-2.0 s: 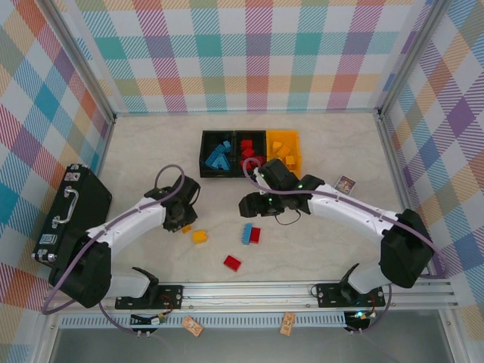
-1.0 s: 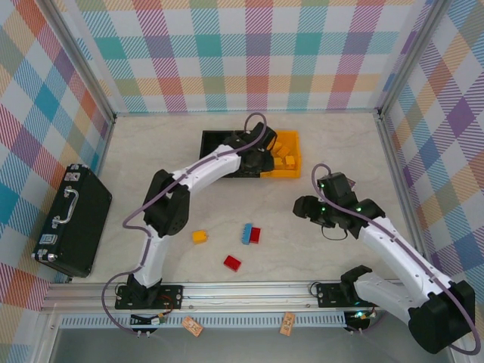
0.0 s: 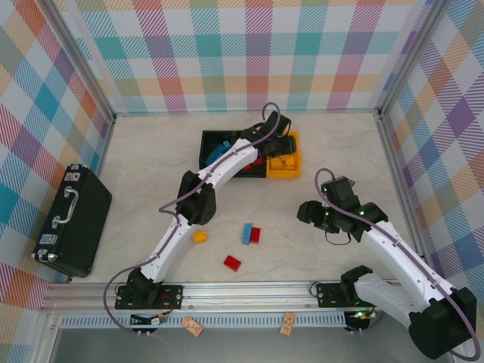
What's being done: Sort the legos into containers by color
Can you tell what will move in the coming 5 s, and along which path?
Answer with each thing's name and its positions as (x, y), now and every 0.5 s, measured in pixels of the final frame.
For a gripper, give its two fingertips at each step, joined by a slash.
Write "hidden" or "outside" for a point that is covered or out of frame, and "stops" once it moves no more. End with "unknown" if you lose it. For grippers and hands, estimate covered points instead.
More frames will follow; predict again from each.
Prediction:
long blue lego brick: (247, 234) (247, 234) (247, 234) (247, 234) (245, 234) (241, 234) (238, 233) (235, 225) (230, 199) (222, 160) (220, 147)
robot's left gripper: (278, 148)/(290, 146) (268, 155)/(281, 154) (247, 189)/(260, 187) (242, 214)/(256, 213) (238, 233)/(252, 233) (234, 232)/(246, 232) (232, 234)/(240, 235) (233, 232)/(237, 233) (230, 204)/(234, 203) (217, 159)/(222, 158) (214, 142)/(218, 143)
robot's right gripper: (301, 214)/(316, 220) (297, 214)/(312, 219) (289, 214)/(303, 219) (284, 219)/(298, 223) (284, 220)/(297, 224) (283, 221)/(297, 225) (282, 221)/(295, 224) (281, 221)/(294, 224) (277, 216)/(290, 219) (275, 209)/(287, 212) (274, 208)/(287, 212)

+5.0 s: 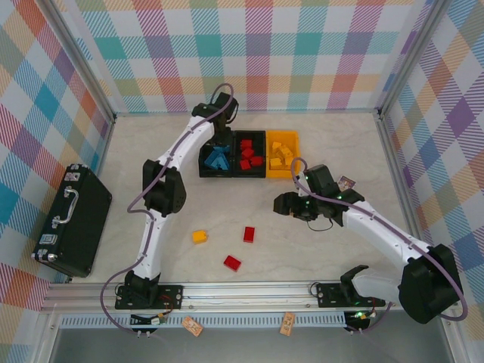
long blue lego brick: (220, 147) (212, 149) stops
red lego brick: (249, 234) (249, 234) (249, 234) (249, 234) (249, 234) (248, 231) (248, 213) (251, 167) (255, 154) stops
robot's left gripper: (214, 143)/(218, 143) (206, 145)/(217, 145) (208, 149)/(221, 149) (199, 195)/(212, 193) (197, 221)/(209, 216) (197, 223)/(209, 219) (201, 219)/(213, 214) (207, 211)/(218, 207) (210, 213)/(221, 208) (210, 213)/(221, 209) (202, 215)/(215, 210)
robot's right gripper: (274, 208)/(287, 212) (275, 208)/(288, 212) (267, 210)/(281, 212) (252, 221)/(268, 222) (241, 229)/(257, 229) (246, 232)/(253, 232) (244, 212)/(250, 212) (248, 161)/(254, 161) (251, 146)/(257, 146) (250, 145)/(261, 144) (251, 151)/(264, 150)

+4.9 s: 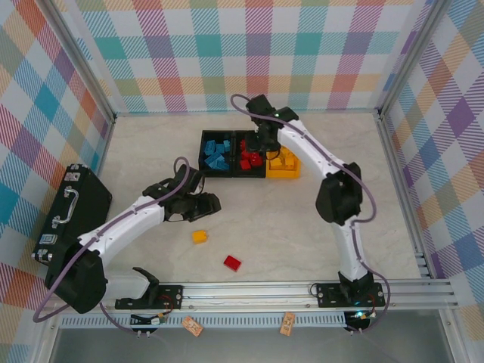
large yellow lego brick: (200, 237) (200, 237) (200, 237) (201, 237) (202, 237) (230, 210) (259, 183) (272, 171) (281, 163) stops
robot's left gripper: (205, 213)/(217, 208) (192, 222)/(208, 217) (189, 231)/(207, 225) (190, 236)/(207, 232) (197, 235)/(206, 233) (217, 211)/(227, 210) (254, 184)/(263, 183) (277, 160)/(285, 159) (274, 156)/(285, 155) (273, 156)/(287, 155) (266, 167)/(280, 166)
robot's right gripper: (251, 149)/(263, 148) (252, 181)/(266, 180) (255, 212)/(268, 211) (251, 215)/(264, 215) (251, 218)/(264, 217) (263, 214)/(277, 215) (288, 213)/(302, 216) (297, 218)/(311, 223) stops

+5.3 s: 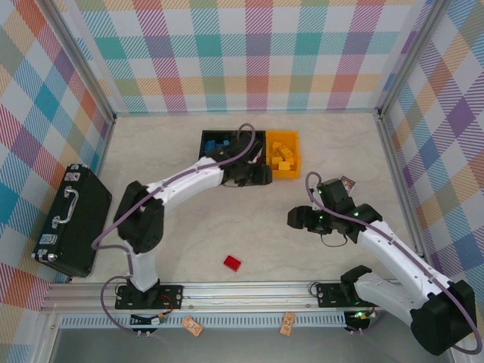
red lego brick: (232, 263) (232, 263) (232, 263) (232, 263) hidden hidden (252, 168) (254, 148) (256, 144) (256, 148) (256, 149)
robot's left gripper: (252, 179)/(266, 178) (208, 211)/(221, 207) (191, 225)/(202, 217) (190, 228)/(201, 220) (190, 227)/(201, 219) (207, 211)/(218, 203) (217, 209)/(228, 203) (215, 209)/(227, 203) (214, 211)/(226, 205) (212, 209)/(225, 203) (204, 185)/(220, 178)
robot's right gripper: (289, 220)/(303, 223) (254, 239)/(267, 233) (232, 257)/(244, 248) (228, 267)/(237, 257) (234, 252)/(240, 246) (246, 213)/(254, 210) (246, 164)/(254, 163) (249, 145)/(258, 145) (252, 137)/(262, 136) (253, 139)/(266, 138) (266, 149)/(285, 149)

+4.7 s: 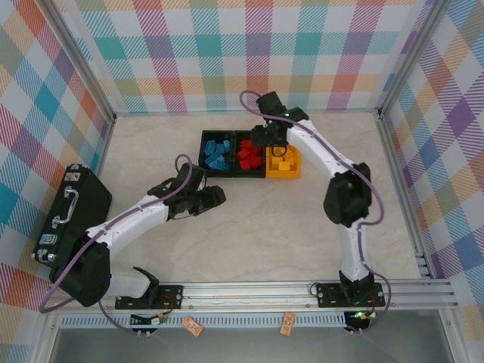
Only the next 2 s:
robot's left gripper: (209, 205)/(222, 199) (196, 175)/(219, 167) (154, 182)/(181, 173) (141, 195)/(167, 189) (145, 182)/(171, 177)
robot's right gripper: (257, 141)/(273, 141) (273, 161)/(297, 161) (316, 180)/(345, 183) (334, 188)/(362, 193) (324, 175)/(350, 177)

